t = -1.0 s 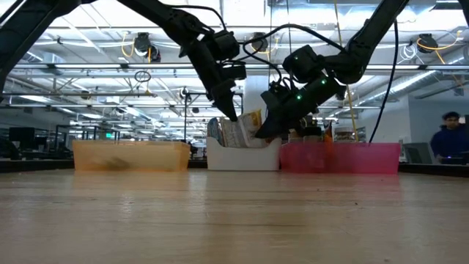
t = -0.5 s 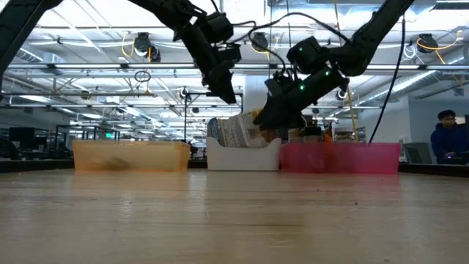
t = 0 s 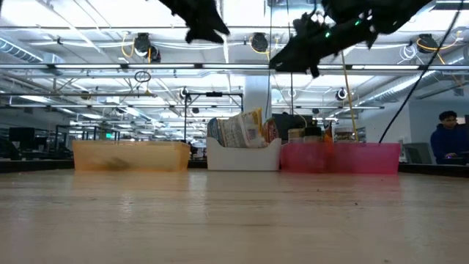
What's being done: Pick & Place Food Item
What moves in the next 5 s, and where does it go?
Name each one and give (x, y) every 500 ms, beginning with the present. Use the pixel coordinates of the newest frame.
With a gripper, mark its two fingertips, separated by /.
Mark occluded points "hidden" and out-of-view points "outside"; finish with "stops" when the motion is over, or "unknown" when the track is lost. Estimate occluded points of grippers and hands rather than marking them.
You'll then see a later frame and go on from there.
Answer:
robot's left gripper: (227, 50)/(232, 42) (197, 17)/(199, 7) outside (130, 12)/outside (126, 35)/(128, 23) (129, 42)/(130, 29) (125, 51)/(129, 41) (122, 57)/(125, 48) (123, 78)/(128, 70) stops
robot's right gripper: (266, 71)/(271, 78) (309, 37)/(313, 43) (340, 36)/(344, 40) (357, 57)/(361, 61) (349, 81)/(352, 85) (351, 107)/(354, 110) (352, 114)/(355, 116) stops

